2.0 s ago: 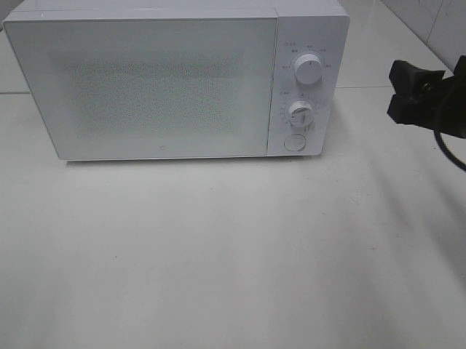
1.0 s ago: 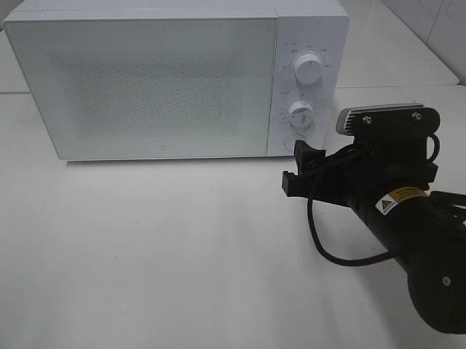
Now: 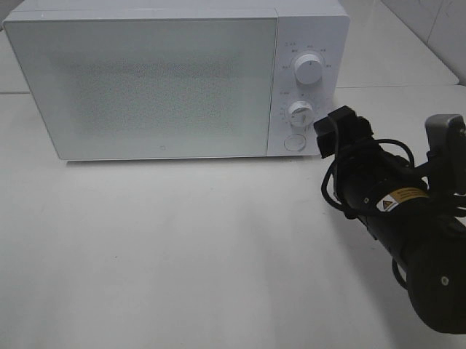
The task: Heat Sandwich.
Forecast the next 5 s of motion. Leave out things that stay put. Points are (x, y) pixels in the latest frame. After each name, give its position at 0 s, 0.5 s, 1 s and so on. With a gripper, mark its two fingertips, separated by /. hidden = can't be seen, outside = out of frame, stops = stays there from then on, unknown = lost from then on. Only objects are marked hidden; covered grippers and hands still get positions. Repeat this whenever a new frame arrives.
white microwave door: (148, 89) (148, 89) (148, 89) (148, 89) (148, 89) (148, 89) (148, 89) (148, 89) (144, 94) (125, 118) (105, 142)
black robot gripper: (317, 122)/(320, 128) (326, 142)/(327, 149) (324, 159)/(325, 166) (309, 173)/(310, 180) (302, 162)/(303, 168) (295, 151)/(296, 157) (291, 142)/(292, 148) (296, 141)/(297, 147) (293, 140)/(293, 145) stops

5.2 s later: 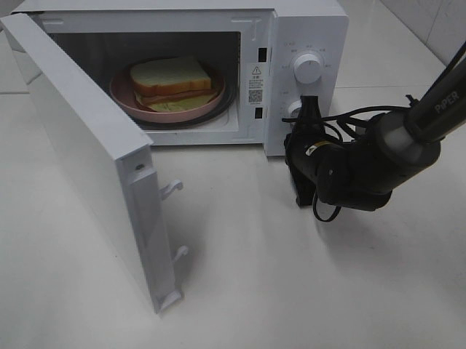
white microwave door: (98, 151) (79, 166) stops
black robot gripper: (292, 139)/(293, 145) (292, 138)/(293, 144) (294, 136)/(295, 142) (288, 171)/(290, 177) (281, 203)/(283, 208) (276, 211)/(279, 215) (287, 191)/(292, 193) (292, 166)/(298, 167) (301, 159)/(307, 160) (307, 163)/(313, 165) (309, 170)/(314, 172)

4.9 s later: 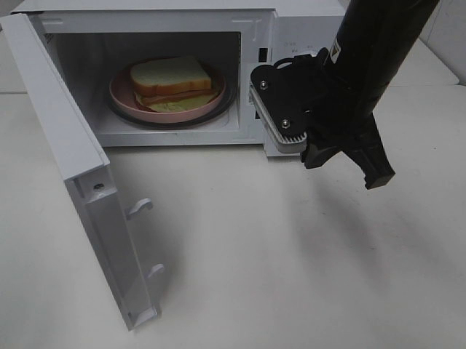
black robot gripper: (307, 164)/(312, 167) (318, 193)/(323, 196) (293, 193)/(297, 196) (262, 167)/(267, 170) (227, 147)/(232, 150) (194, 140)/(199, 144) (173, 125)/(175, 142) (172, 113)/(173, 139) (173, 114)/(174, 134) (177, 117)/(177, 127) (180, 120)/(181, 128)

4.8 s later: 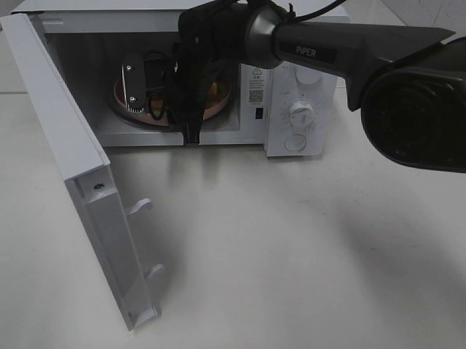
pink plate with sandwich: (173, 92) (174, 94) (177, 98) (175, 108) (173, 115) (187, 122) (223, 149) (257, 162) (288, 172) (330, 169) (378, 158)
glass turntable: (170, 97) (170, 100) (170, 103) (168, 111) (166, 116) stops
black robot gripper: (178, 119)/(179, 126) (182, 123)/(183, 131) (188, 130)/(189, 137) (196, 141)/(197, 148) (204, 148)/(205, 155) (226, 154)/(228, 161) (273, 179)/(275, 186) (314, 193)/(316, 200) (352, 203)/(355, 211) (395, 202)/(396, 210) (439, 194)/(440, 202)

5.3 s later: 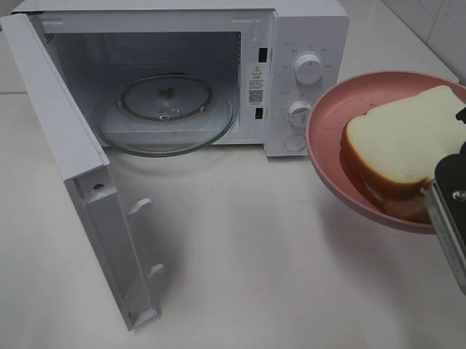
pink plate with sandwich: (406, 152) (455, 162) (465, 175) (465, 191) (465, 206) (465, 218) (465, 224) stops
black robot gripper: (465, 189)/(465, 197) (465, 206)/(465, 214) outside outside outside (462, 251)/(460, 257) (451, 252)/(445, 258) (440, 248)/(434, 254) (429, 243)/(423, 249) (417, 240)/(411, 246) (408, 236)/(402, 243)

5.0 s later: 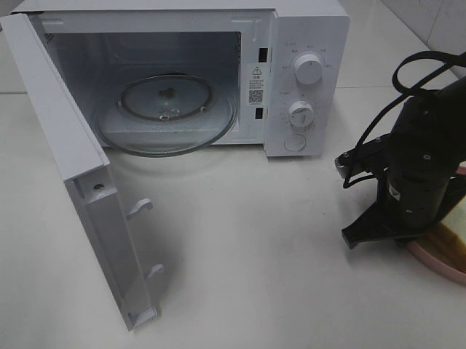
black robot gripper: (408, 236)/(402, 243) (414, 225)/(391, 236) (402, 211)/(372, 224) (402, 192)/(376, 200) (422, 173)/(396, 182) outside outside outside outside outside outside

